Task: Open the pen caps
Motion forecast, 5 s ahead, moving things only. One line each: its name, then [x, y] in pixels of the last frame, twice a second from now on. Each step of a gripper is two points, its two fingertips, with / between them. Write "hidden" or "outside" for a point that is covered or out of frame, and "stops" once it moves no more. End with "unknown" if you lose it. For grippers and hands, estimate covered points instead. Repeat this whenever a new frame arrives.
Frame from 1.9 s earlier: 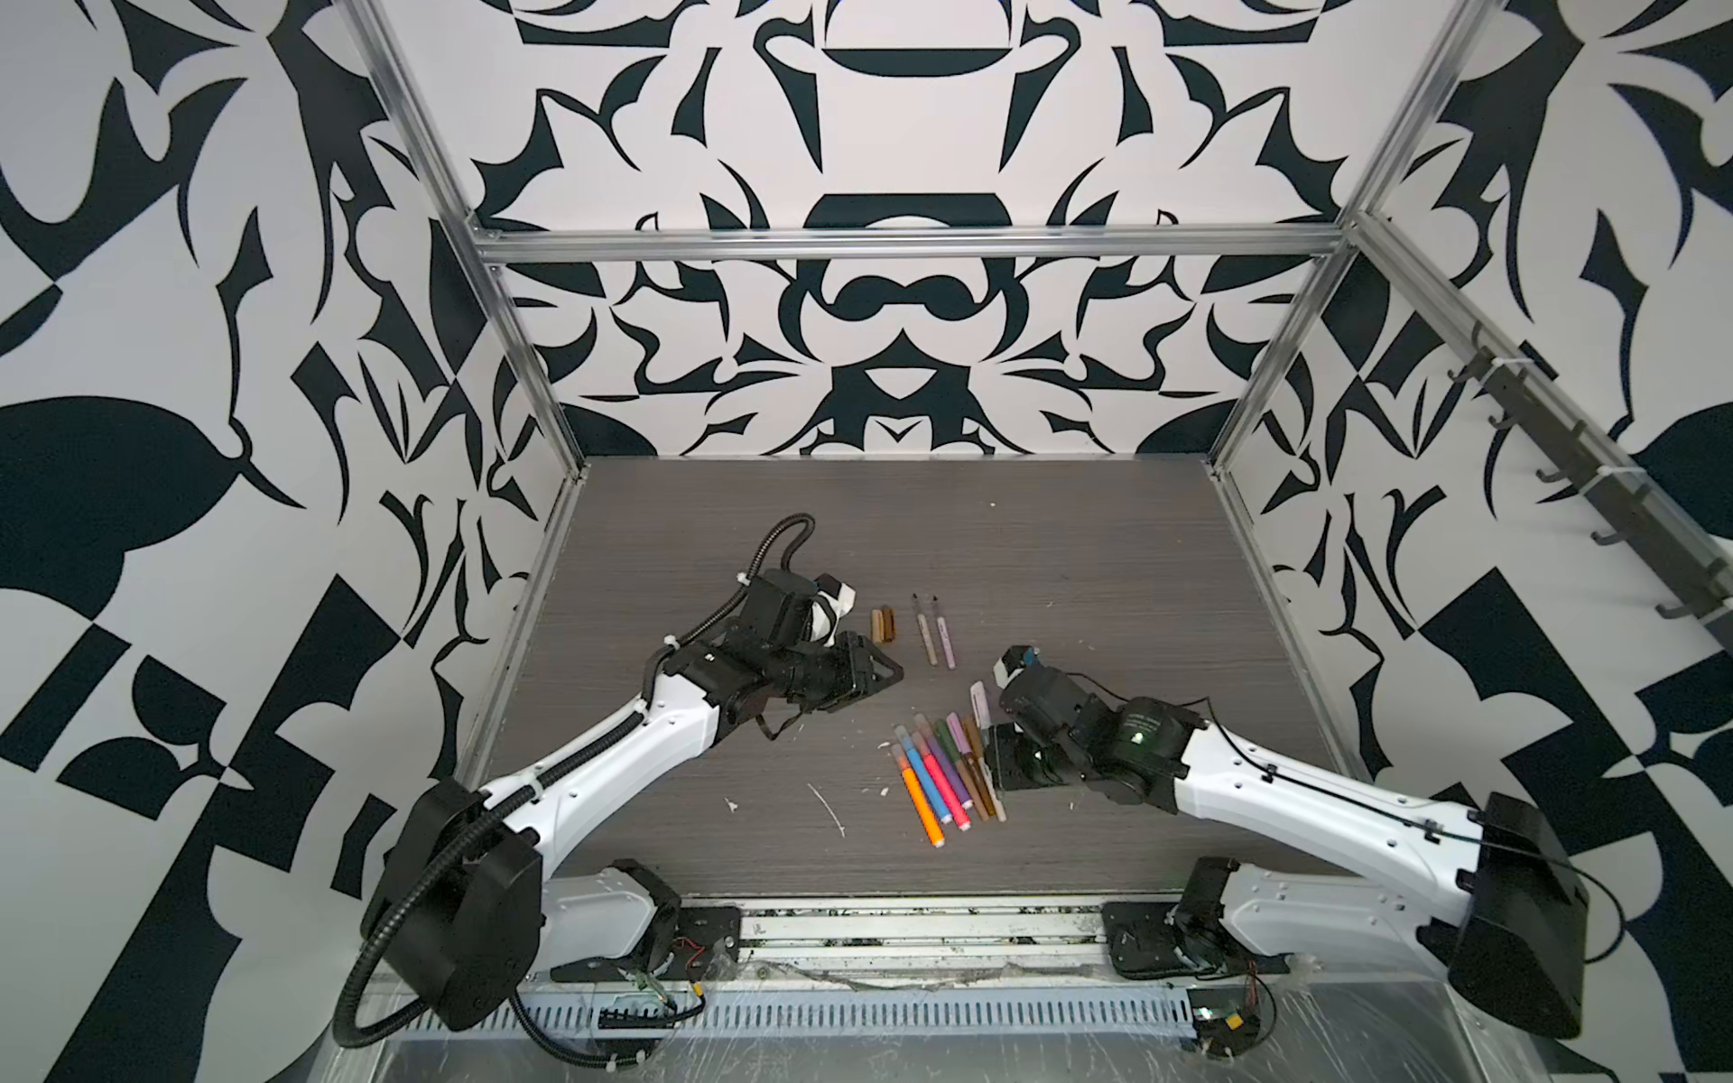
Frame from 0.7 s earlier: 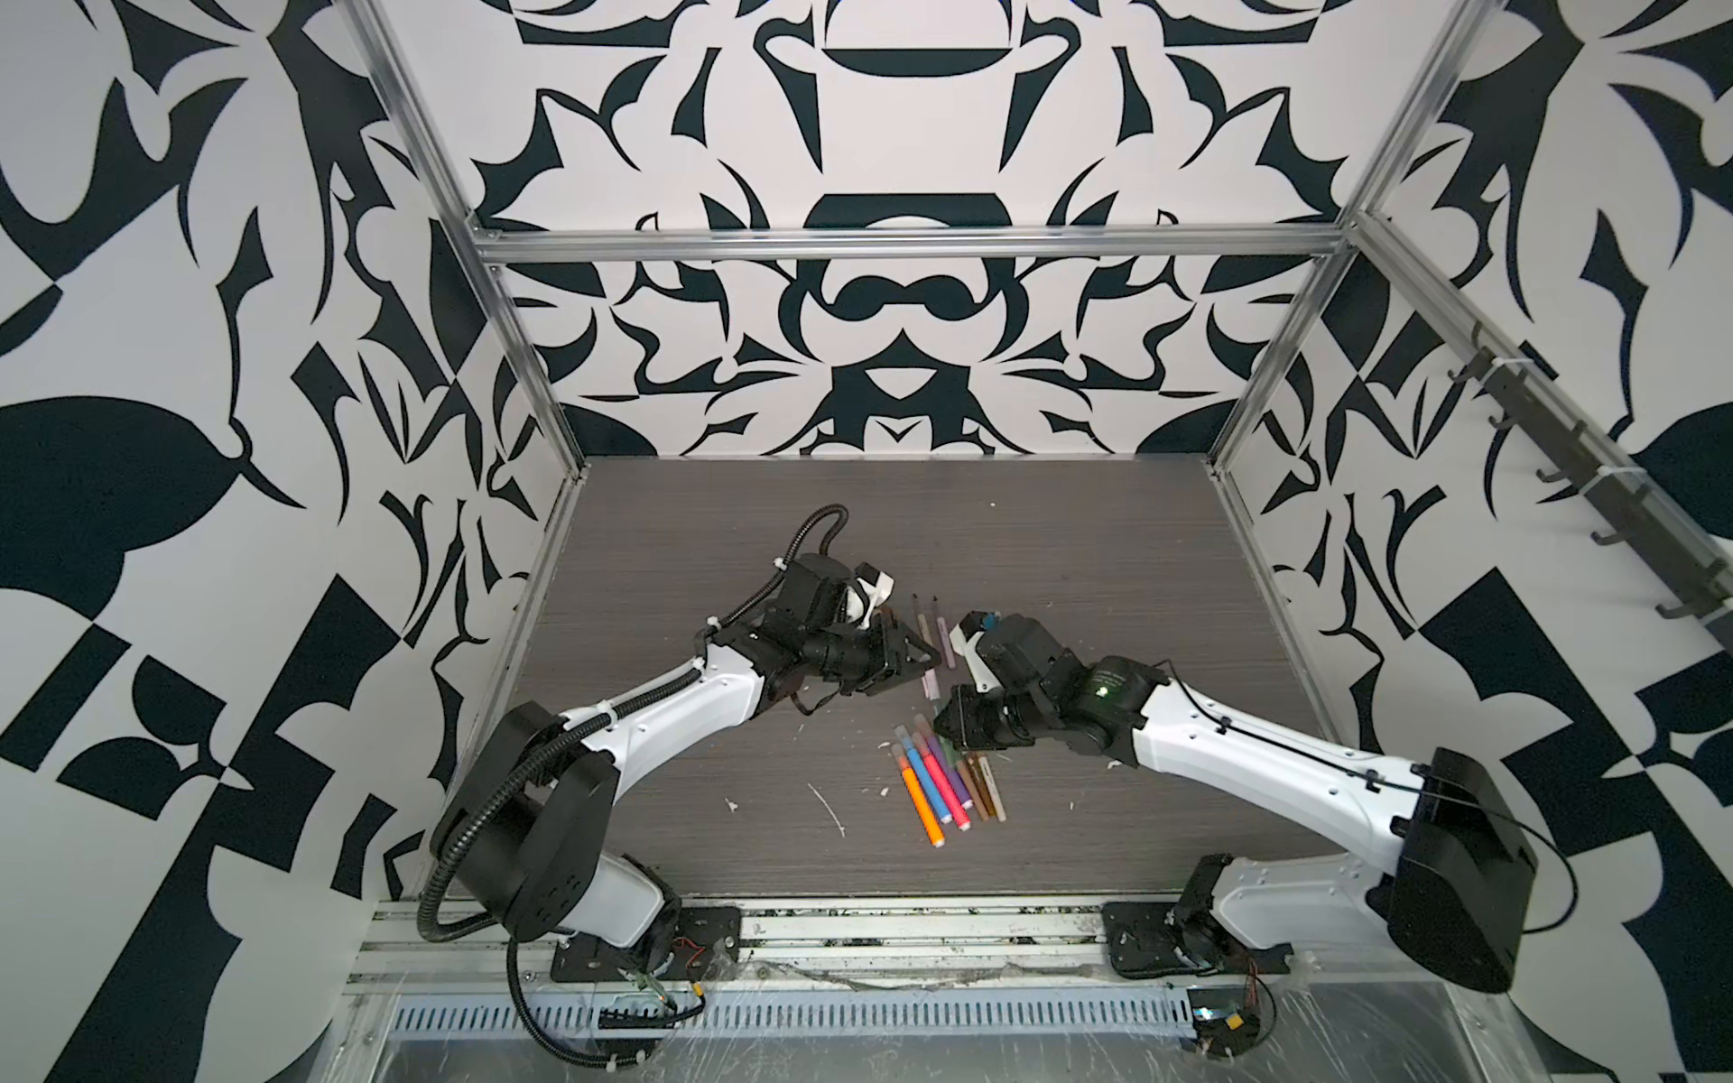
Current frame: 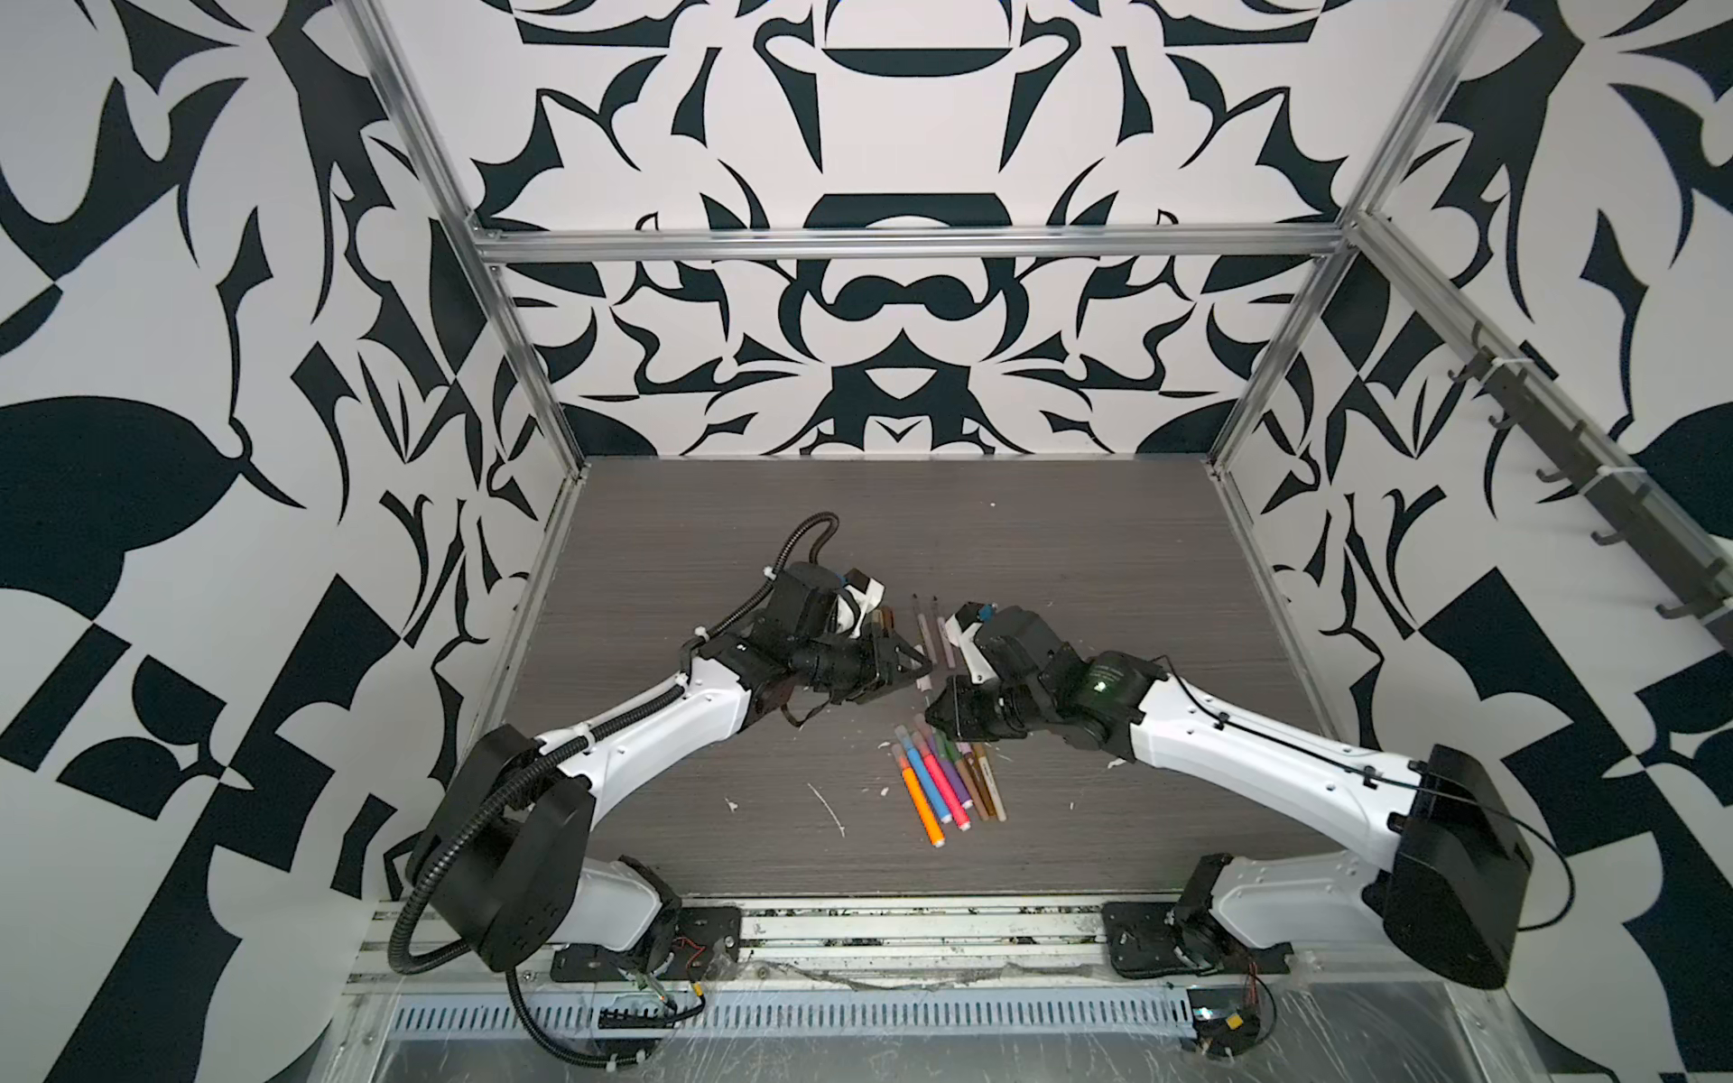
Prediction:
dusty pink pen: [931, 701] [924, 701] [921, 701] [919, 701] [925, 720] [944, 768] [989, 695] [984, 650] [965, 636] [959, 634] [944, 634]
pale pink pen cap: [918, 671] [911, 671] [907, 671] [904, 671] [885, 643] [845, 572] [839, 614] [850, 628] [857, 631] stops
robot's left gripper: [916, 677]/[932, 668] [916, 679]/[931, 671] [913, 680]/[925, 673] [913, 674]/[919, 671] [912, 675]/[917, 672] [861, 575]/[866, 571] [847, 624]/[853, 621] [859, 629]/[864, 626] stops
robot's right gripper: [927, 718]/[931, 718] [920, 719]/[924, 719] [913, 718]/[918, 718] [910, 720]/[915, 720] [905, 722]/[917, 723] [916, 781]/[921, 781] [986, 710]/[991, 711] [981, 663]/[986, 665] [962, 648]/[966, 649] [956, 643]/[960, 644] [944, 636]/[961, 641]

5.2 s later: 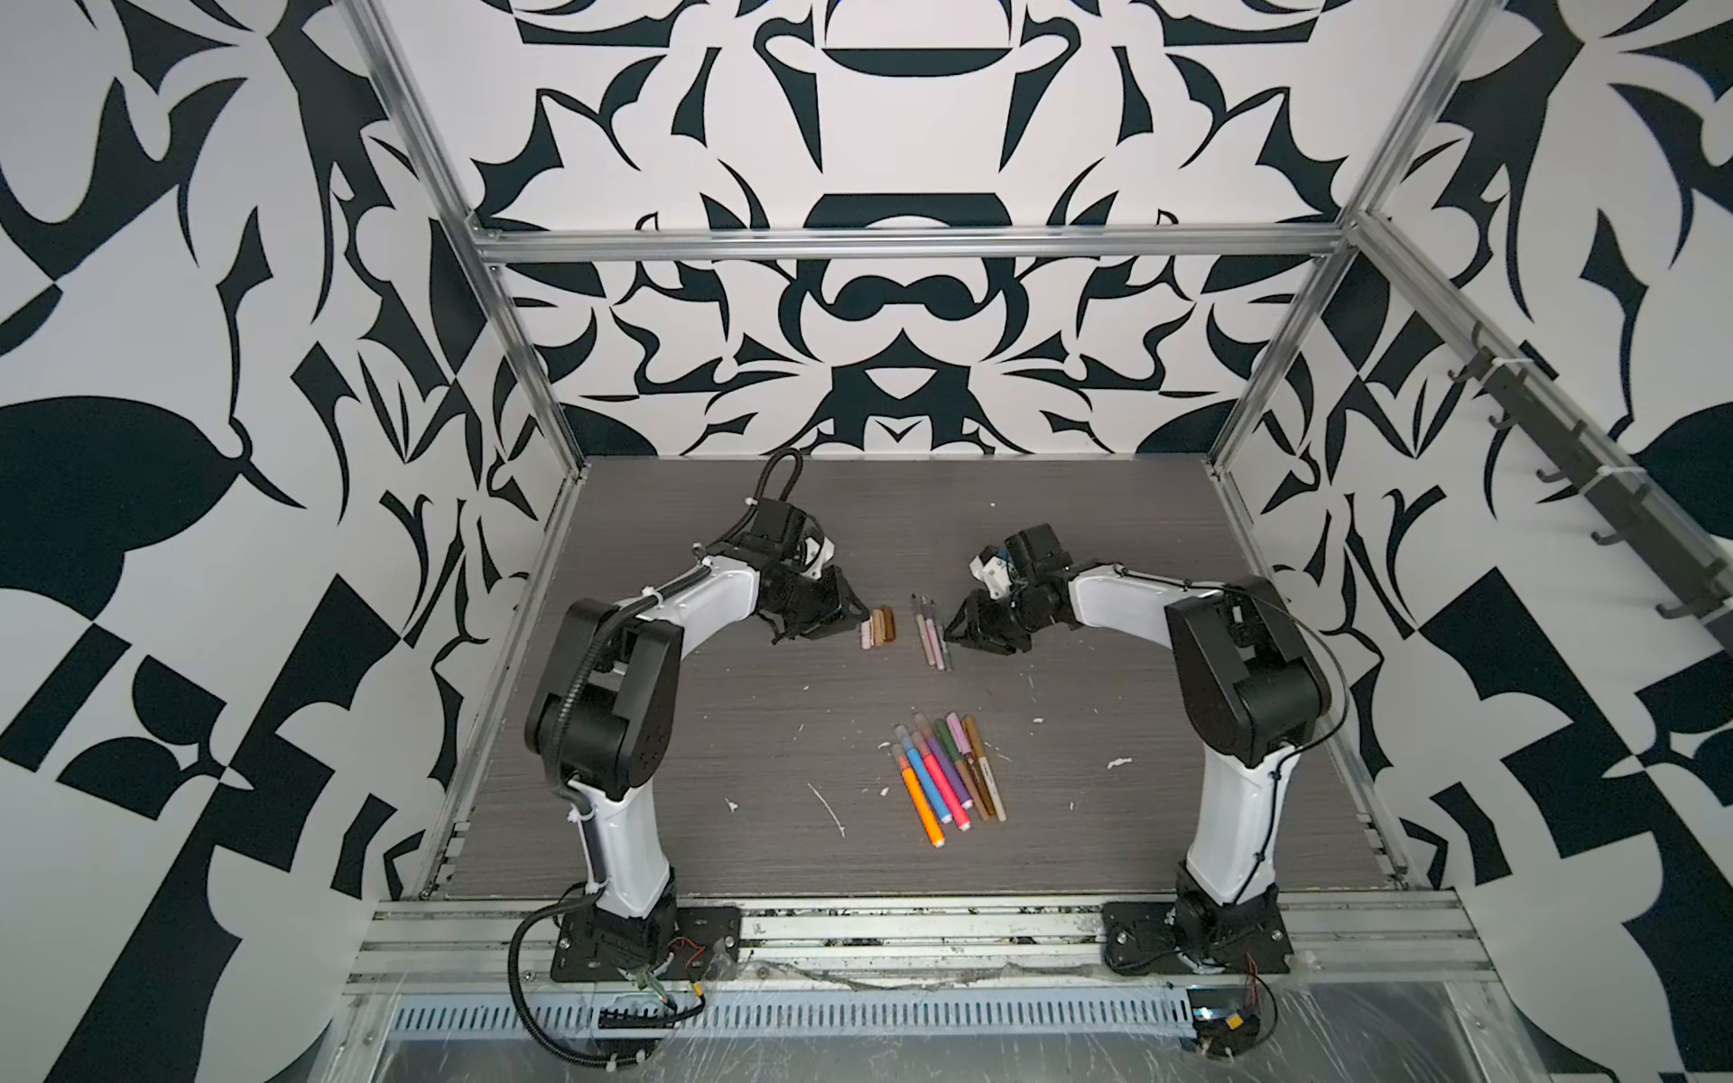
cream pen: [986, 769] [986, 769] [986, 769] [986, 769] [986, 768] [983, 760] [963, 744] [959, 740] [956, 737] [928, 700] [898, 659]
tan pen cap: [972, 734] [972, 734] [972, 734] [972, 734] [973, 733] [970, 727] [950, 711] [948, 707] [946, 704] [915, 665] [885, 629]
robot's left gripper: [855, 623]/[869, 616] [832, 659]/[846, 651] [832, 650]/[845, 641] [836, 651]/[849, 642] [838, 653]/[851, 644] [896, 687]/[911, 679] [941, 703]/[957, 696] [951, 696]/[955, 694] [949, 694]/[954, 692] [912, 649]/[917, 646] [904, 640]/[909, 637]
robot's right gripper: [945, 637]/[961, 642] [975, 691]/[994, 693] [991, 792]/[1010, 788] [997, 792]/[1014, 789] [1001, 793]/[1015, 791] [997, 775]/[1001, 774] [962, 761]/[966, 760] [956, 759]/[964, 758] [955, 752]/[959, 751] [923, 718]/[926, 717] [920, 706]/[923, 706]

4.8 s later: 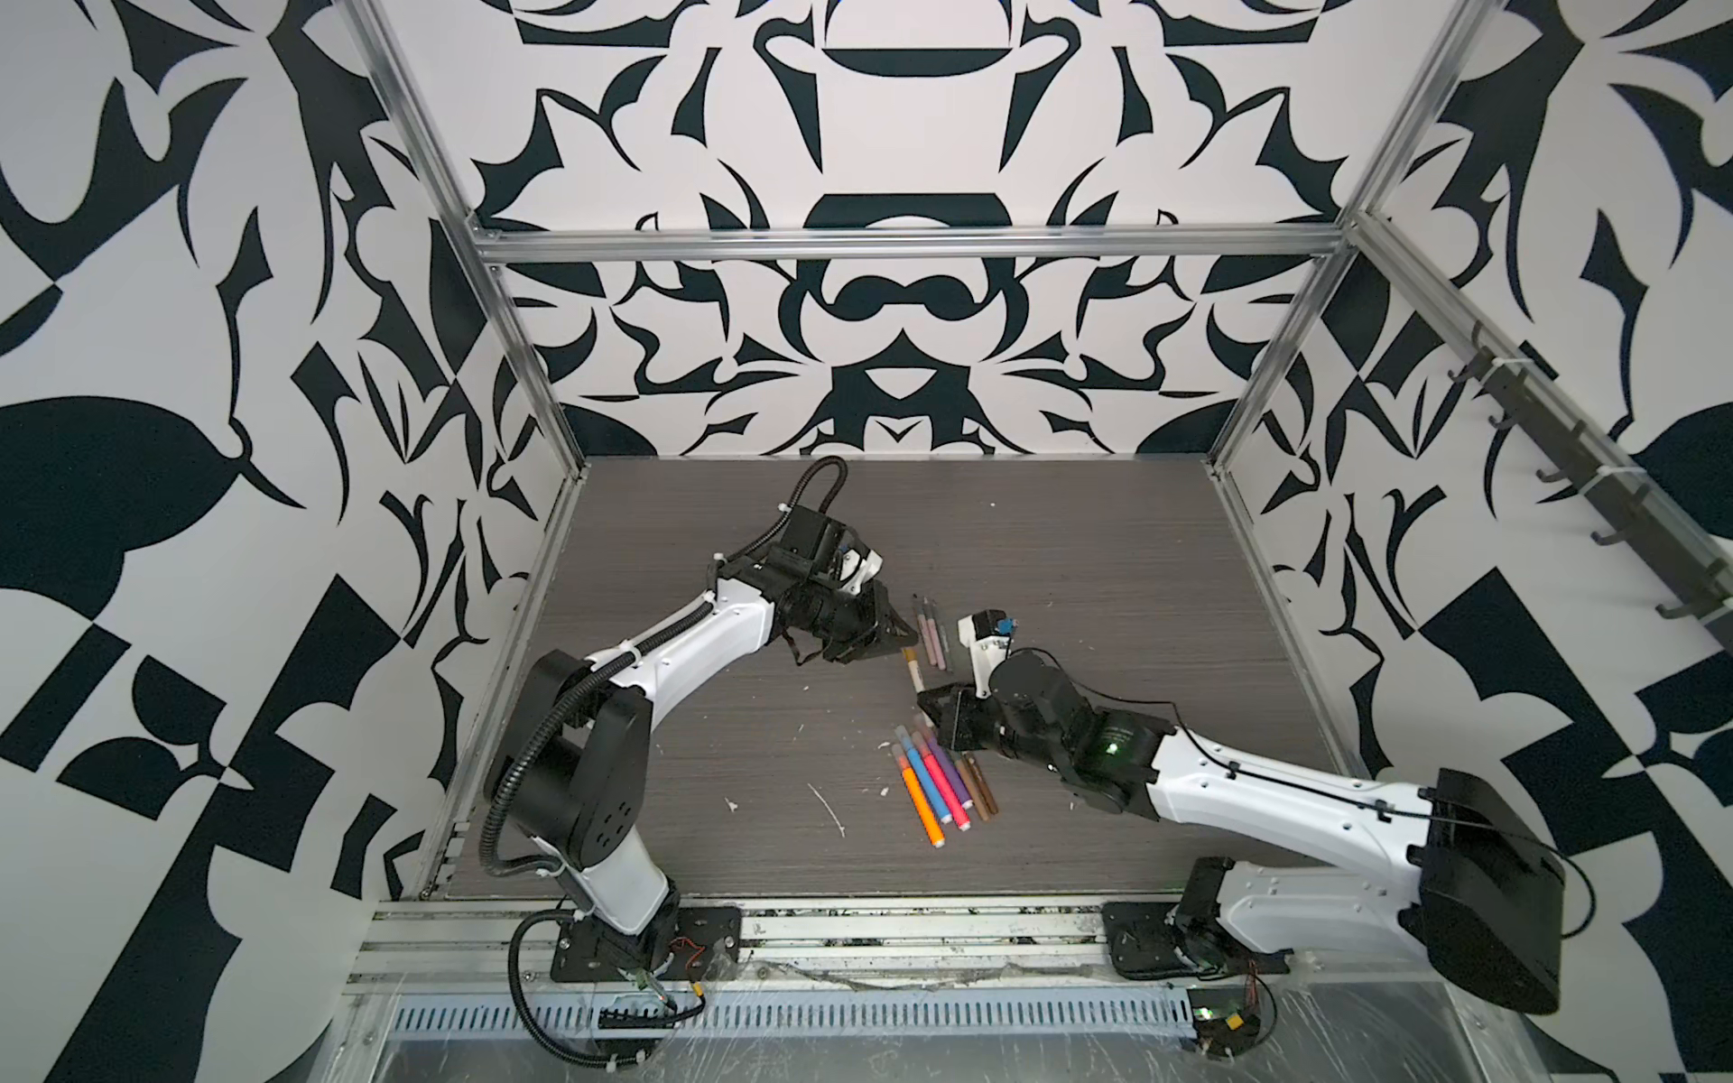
cream pen: [918, 682] [869, 625] [860, 616] [896, 661] [898, 660] [883, 640] [867, 619] [885, 651] [913, 685] [942, 712] [998, 681]
tan pen cap: [907, 650] [853, 597] [843, 591] [884, 632] [886, 631] [867, 611] [849, 591] [872, 622] [863, 614] [825, 572] [822, 606]
robot's left gripper: [905, 639]/[910, 636] [875, 615]/[879, 611] [834, 573]/[838, 569] [897, 635]/[901, 631] [888, 626]/[891, 622] [894, 638]/[897, 633] [834, 585]/[838, 581] [885, 616]/[889, 614] [883, 613]/[888, 609] [816, 551]/[820, 548] [821, 615]/[826, 612]
robot's right gripper: [920, 706]/[923, 706] [917, 720]/[920, 720] [929, 765]/[965, 763] [900, 700]/[929, 699] [903, 702]/[906, 702] [932, 710]/[935, 710] [928, 745]/[957, 743] [888, 685]/[907, 683] [895, 685]/[898, 685] [937, 749]/[940, 749] [1000, 688]/[1004, 689]

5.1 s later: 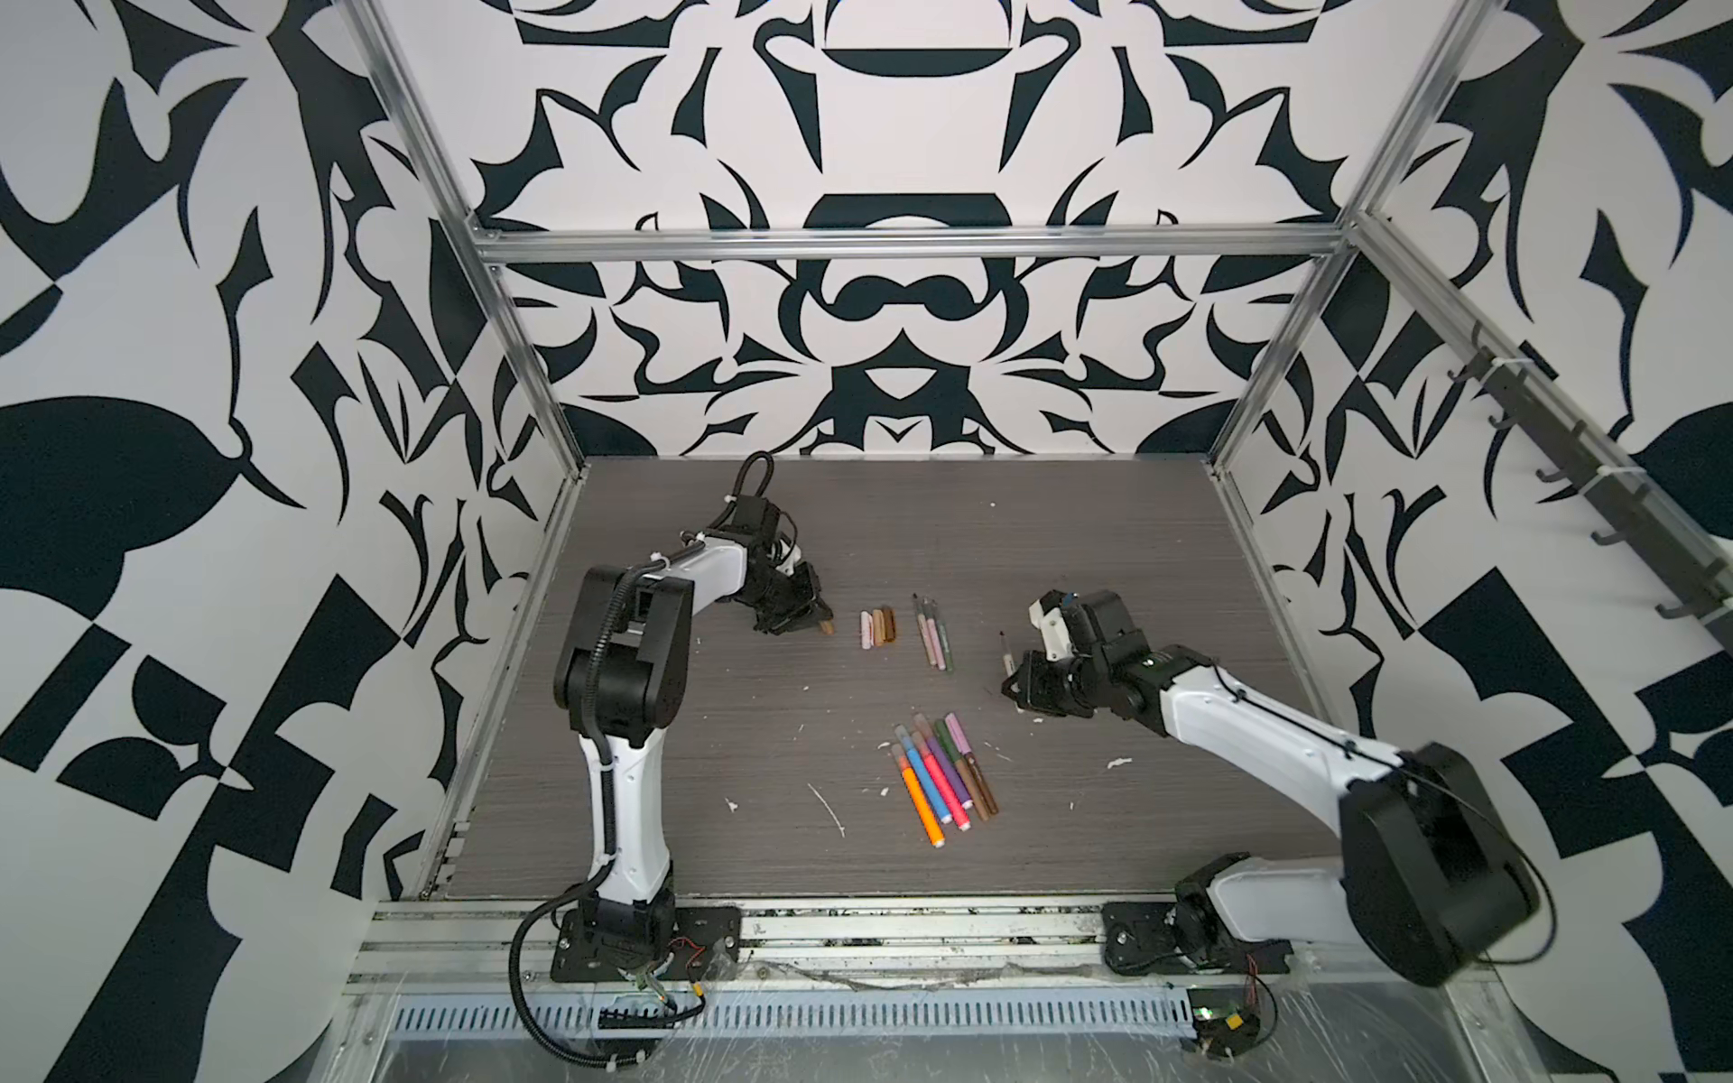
cream pen: [1010, 671] [975, 639] [967, 639] [960, 639] stops
tan pen cap: [823, 617] [848, 620] [853, 626] [856, 629] [858, 631] [858, 631] [858, 631] [858, 631] [858, 631] hidden hidden
brown pen: [972, 766] [972, 766] [972, 766] [972, 766] [972, 766] [972, 766] [972, 766] [972, 766] [975, 764] [985, 753] [966, 727]
mauve pink pen cap: [959, 734] [959, 734] [959, 734] [959, 734] [959, 734] [959, 734] [959, 734] [959, 734] [961, 731] [969, 721] [952, 695]
robot's left gripper: [826, 619]/[831, 616] [848, 618]/[853, 615] [855, 624]/[860, 621] [857, 627]/[863, 625] [855, 630]/[869, 624] [852, 633]/[866, 626] [842, 631]/[855, 625] [858, 654]/[869, 647] [859, 647]/[870, 641] [893, 667]/[904, 661] [924, 687]/[937, 681]
robot's right gripper: [1003, 689]/[1007, 690] [969, 647]/[972, 648] [960, 647]/[963, 648] [958, 649]/[962, 650] [954, 650]/[957, 651] [950, 647]/[961, 652] [972, 673]/[985, 676] [977, 797]/[993, 793] [990, 794]/[1001, 791] [990, 785]/[994, 784] [971, 759]/[974, 758]

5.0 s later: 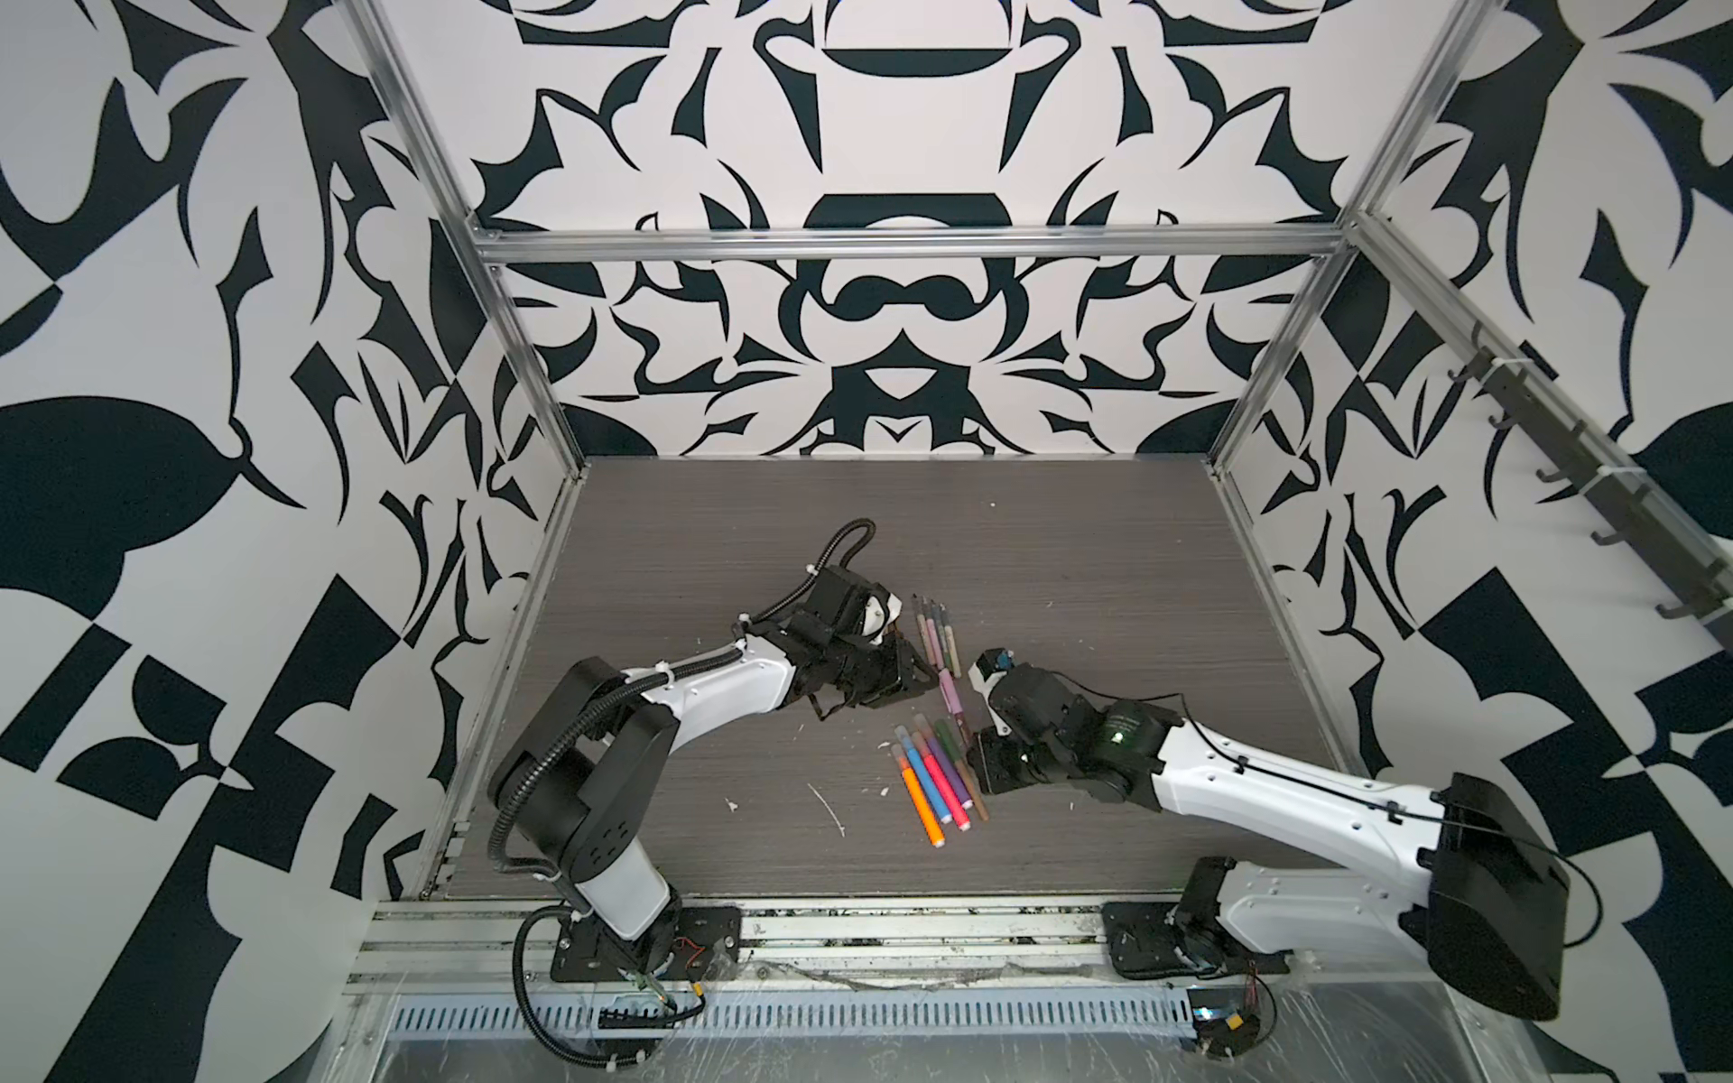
brown pen: [964, 726] [948, 726] [956, 712] [949, 719] [981, 718] [999, 693] [990, 661] [966, 645] stops
mauve pink pen cap: [950, 693] [934, 693] [942, 677] [904, 598] [849, 600] [833, 624] [837, 627] stops
robot's left gripper: [925, 688]/[938, 681] [937, 683]/[951, 676] [952, 673]/[956, 670] [930, 631]/[934, 628] [847, 587]/[852, 584] [836, 635]/[841, 632] [840, 624]/[850, 618] [842, 624]/[854, 618] [845, 625]/[856, 618] [840, 635]/[851, 628] [856, 647]/[866, 640]
robot's right gripper: [970, 759]/[973, 758] [955, 755]/[958, 754] [950, 731]/[963, 730] [934, 704]/[938, 704] [971, 722]/[974, 722] [1009, 702]/[1012, 703] [978, 663]/[981, 664] [961, 650]/[964, 651] [950, 637]/[965, 642] [984, 666]/[1001, 669] [982, 806]/[999, 803]

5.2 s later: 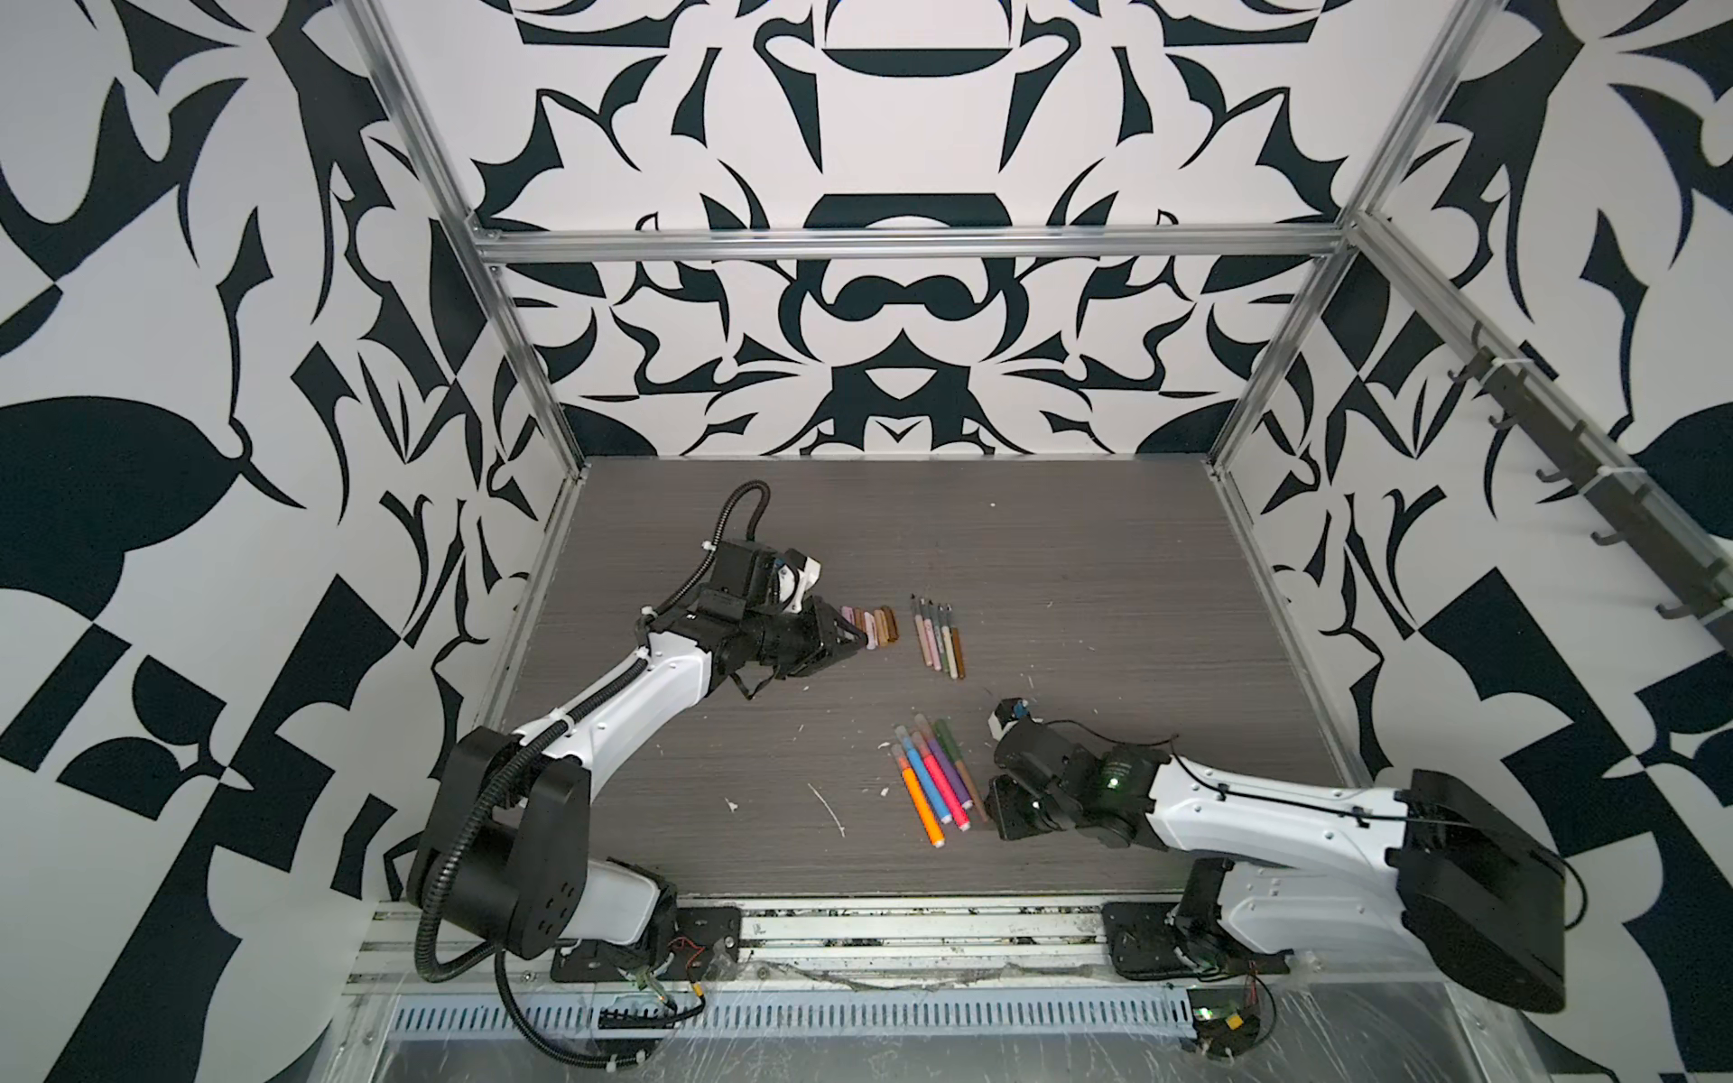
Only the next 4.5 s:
tan pen with green cap: [961, 772] [961, 772] [963, 770] [966, 769] [969, 767] [967, 755] [964, 741] [961, 731] [957, 720] [953, 709]
robot's left gripper: [857, 647]/[868, 640] [858, 650]/[868, 642] [859, 651]/[869, 644] [860, 650]/[871, 643] [885, 665]/[897, 657] [931, 694]/[946, 687] [936, 694]/[951, 688] [942, 696]/[956, 690] [953, 689]/[959, 686] [950, 683]/[957, 680]
robot's right gripper: [987, 807]/[1004, 804] [982, 795]/[999, 792] [982, 799]/[997, 795] [982, 791]/[999, 787] [983, 783]/[988, 782] [968, 764]/[973, 763] [966, 757]/[970, 756] [954, 747]/[959, 746] [950, 739]/[965, 738] [945, 731]/[947, 731]

